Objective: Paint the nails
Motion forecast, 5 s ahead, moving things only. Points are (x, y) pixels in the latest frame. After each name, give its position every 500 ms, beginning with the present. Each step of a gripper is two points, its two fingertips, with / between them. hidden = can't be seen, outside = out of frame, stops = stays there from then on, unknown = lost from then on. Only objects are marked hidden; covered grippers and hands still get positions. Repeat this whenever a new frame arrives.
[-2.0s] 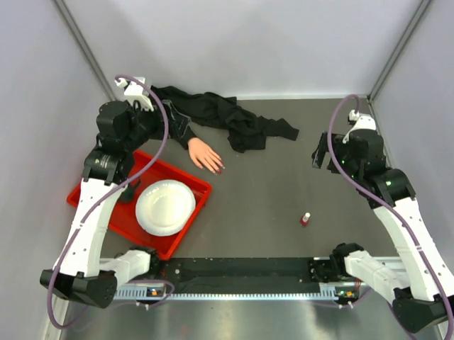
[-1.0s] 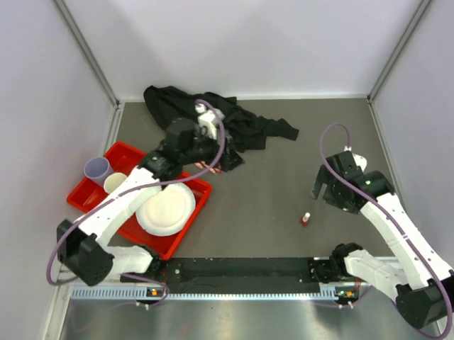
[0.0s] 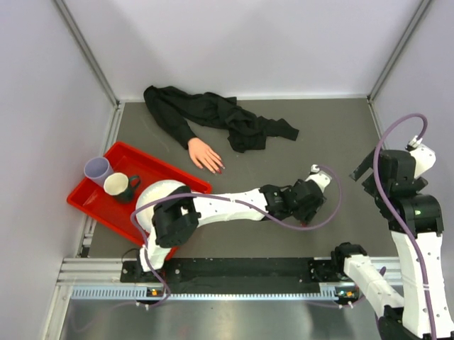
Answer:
red nail polish bottle: (304, 222) hidden hidden (255, 191) (253, 210) (259, 207) (260, 209) (258, 209) (257, 201) (260, 178) (262, 173)
white nail polish cap with brush: hidden hidden hidden (251, 185) (246, 203) (253, 200) (253, 202) (252, 201) (252, 192) (257, 168) (261, 163)
robot's left gripper: (299, 204)/(310, 213) (301, 210)/(309, 217) (296, 213)/(297, 214) (251, 179)/(253, 180) (247, 199)/(246, 202) (254, 196)/(253, 199) (255, 199)/(254, 202) (255, 201)/(254, 204) (250, 170)/(249, 191) (240, 138)/(251, 154) (260, 134)/(265, 144)
robot's right gripper: (361, 171)/(388, 190) (360, 172)/(387, 190) (345, 173)/(373, 187) (285, 173)/(301, 168) (263, 209)/(259, 193) (259, 216)/(253, 205) (260, 218)/(255, 210) (258, 218)/(255, 212) (256, 210)/(254, 206) (258, 180)/(259, 176) (260, 174)/(262, 170)

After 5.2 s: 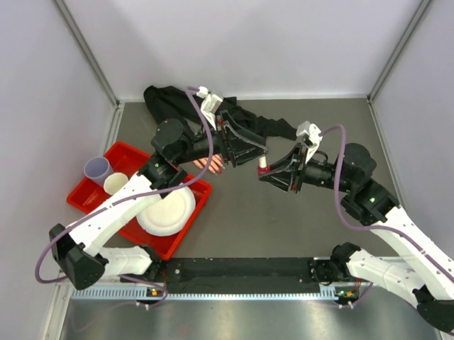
red nail polish bottle: (263, 171) (262, 170) hidden hidden (256, 167) (253, 174) (253, 166) (260, 153) (266, 156) (260, 169) (257, 168)
white nail polish cap with brush: (262, 161) (261, 159) hidden hidden (252, 157) (250, 163) (250, 154) (257, 142) (264, 146) (258, 157) (254, 156)
robot's left gripper: (265, 140)/(269, 149) (270, 154)/(270, 157) (267, 137)/(269, 137) (254, 135)/(273, 136) (244, 131)/(247, 140) (252, 155)/(250, 162) (254, 150)/(254, 150) (258, 135)/(259, 136) (236, 132)/(253, 137) (256, 145)/(256, 155) (257, 150)/(256, 158)
robot's right gripper: (259, 175)/(261, 171) (258, 175)/(259, 171) (257, 159)/(261, 156) (259, 156)/(263, 153) (254, 171)/(256, 167) (251, 179)/(252, 175) (249, 169)/(251, 165) (258, 153)/(263, 151) (266, 157)/(270, 154) (257, 174)/(258, 170) (253, 174)/(253, 170)

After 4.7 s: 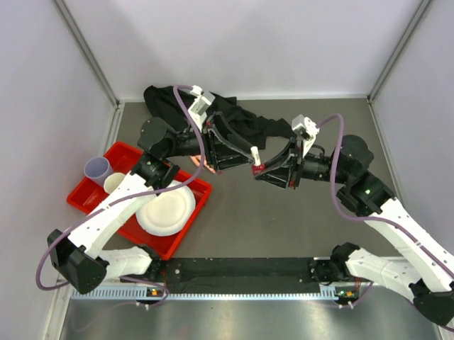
red nail polish bottle: (258, 169) (256, 168) (263, 152) (268, 155) (265, 166) (259, 172) (258, 164) hidden (266, 166) (262, 172) (261, 163)
white nail polish cap with brush: (255, 157) (253, 156) (260, 141) (267, 144) (263, 155) (257, 161) (257, 152) hidden (264, 155) (260, 160) (260, 151)
robot's left gripper: (256, 149)/(255, 158) (258, 152)/(258, 154) (263, 136)/(265, 136) (253, 131)/(272, 138) (255, 142)/(260, 154) (262, 147)/(262, 159) (264, 143)/(264, 143) (253, 131)/(269, 135) (234, 122)/(249, 131) (264, 149)/(263, 160) (264, 149)/(264, 149)
robot's right gripper: (255, 174)/(256, 170) (253, 173)/(253, 170) (259, 153)/(263, 150) (265, 159)/(269, 156) (261, 171)/(263, 167) (255, 176)/(256, 173) (253, 166)/(255, 162) (260, 154)/(264, 151) (265, 163)/(269, 160) (259, 176)/(260, 173) (256, 172)/(258, 168)

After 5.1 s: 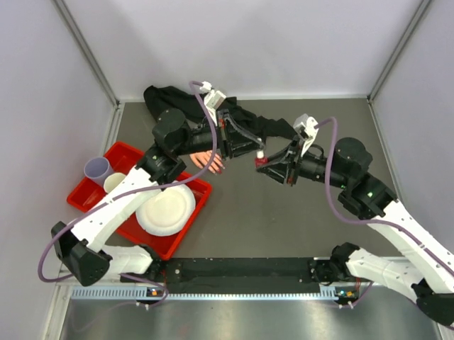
red nail polish bottle: (261, 161) (253, 151) (262, 154) (262, 167) (262, 163) (273, 153) (281, 154) (269, 164) (266, 162) (265, 152) (271, 156)
white nail polish cap with brush: (260, 149) (250, 143) (257, 143) (257, 156) (259, 151) (270, 141) (279, 142) (266, 151) (263, 149) (262, 140) (267, 144)
robot's left gripper: (264, 143)/(265, 144) (249, 133)/(251, 133) (241, 128)/(254, 137) (259, 143)/(258, 158) (261, 147)/(261, 147) (272, 129)/(273, 129) (251, 119)/(266, 126) (261, 140)/(256, 154) (265, 147)/(264, 148) (264, 133)/(264, 133) (251, 127)/(270, 136)
robot's right gripper: (257, 167)/(259, 163) (253, 155)/(257, 152) (258, 158)/(262, 155) (260, 172)/(261, 168) (260, 169)/(260, 165) (269, 150)/(274, 148) (282, 152)/(286, 149) (265, 168)/(266, 165) (262, 171)/(262, 168) (262, 156)/(266, 153) (268, 160)/(271, 156)

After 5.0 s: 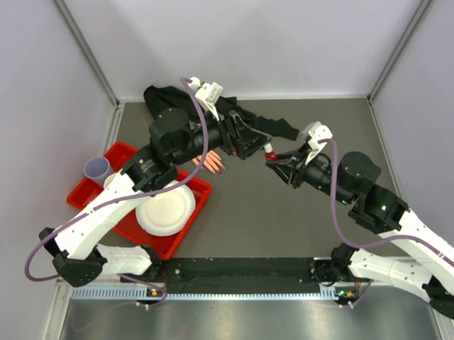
red nail polish bottle: (271, 156) (266, 171) (266, 171) (265, 171) (265, 171) (265, 171) (265, 171) (265, 171) (265, 171) (265, 172) (269, 172)
white nail polish cap with brush: (267, 144) (259, 159) (259, 159) (258, 159) (258, 159) (258, 158) (257, 157) (256, 155) (255, 153) (252, 147) (249, 142)
robot's left gripper: (251, 127)/(270, 136) (257, 129)/(270, 140) (259, 147)/(268, 156) (258, 155)/(264, 163) (258, 159)/(259, 161) (257, 156)/(258, 158) (255, 153)/(257, 155) (254, 150)/(255, 152) (252, 148)/(254, 150) (249, 144)/(251, 146) (245, 137)/(247, 139)
robot's right gripper: (268, 160)/(272, 156) (264, 174)/(266, 170) (264, 176)/(265, 172) (264, 175)/(266, 171) (263, 177)/(265, 173) (263, 176)/(265, 172) (263, 176)/(265, 172) (264, 176)/(265, 172) (264, 177)/(265, 172) stops

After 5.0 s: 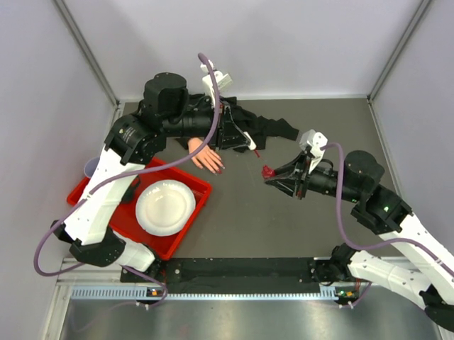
red nail polish bottle: (268, 172) (289, 165) (305, 157) (316, 157) stops
white nail polish cap with brush: (250, 142) (233, 139) hidden hidden hidden hidden hidden hidden hidden hidden hidden
robot's left gripper: (246, 138)/(248, 140) (222, 144)/(225, 145) (217, 157)/(220, 158) (214, 158)/(216, 159) (213, 158)/(216, 158) (210, 160)/(213, 161) stops
robot's right gripper: (266, 178)/(268, 173) (285, 170)/(288, 166) (299, 160)/(303, 157) (312, 159)/(316, 157) (313, 160)/(317, 157) (312, 160)/(316, 157) stops

